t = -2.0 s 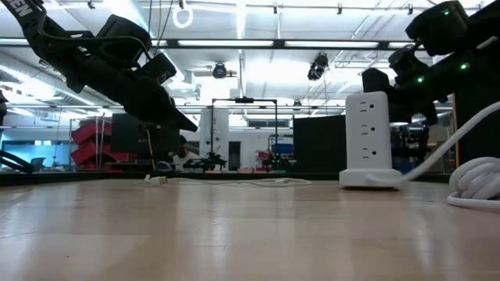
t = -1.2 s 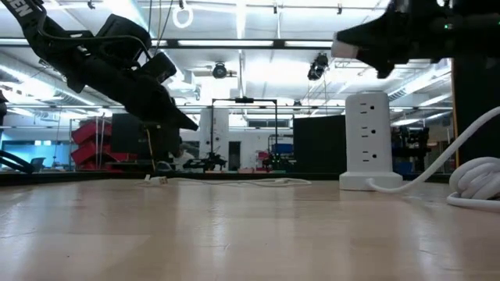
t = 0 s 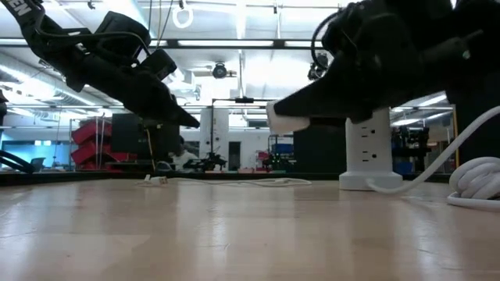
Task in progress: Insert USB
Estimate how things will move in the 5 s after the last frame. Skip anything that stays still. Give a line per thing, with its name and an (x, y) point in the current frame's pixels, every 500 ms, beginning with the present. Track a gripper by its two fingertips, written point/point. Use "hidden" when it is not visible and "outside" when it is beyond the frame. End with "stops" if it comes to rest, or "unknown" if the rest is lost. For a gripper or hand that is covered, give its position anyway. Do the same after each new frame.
white USB wall charger: (287, 117) (270, 156) (266, 181) (276, 183) stops
robot's left gripper: (199, 125)/(198, 124) (199, 125)/(198, 124) (199, 126)/(198, 124) (199, 127)/(198, 125) (216, 83)/(216, 80) (154, 26)/(154, 26) (135, 54)/(135, 54) (141, 67)/(141, 67) (141, 61)/(141, 61) (143, 80)/(143, 80) (142, 94)/(142, 94)
robot's right gripper: (273, 112)/(272, 117) (263, 180)/(264, 180) (253, 191)/(253, 194) (241, 54)/(235, 83) (295, 1)/(293, 12) (344, 6)/(344, 6) (368, 46)/(368, 46) (378, 49)/(378, 49) (387, 48)/(387, 48) (381, 75)/(381, 75) (381, 85)/(381, 85)

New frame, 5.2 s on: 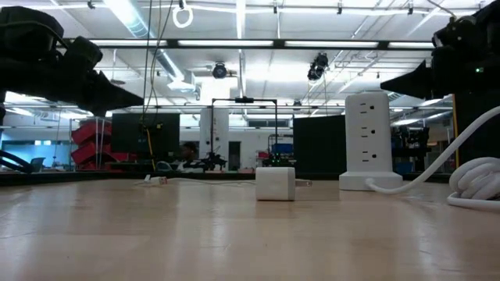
robot's left gripper: (142, 101)/(142, 101) (144, 88)/(144, 88) stops

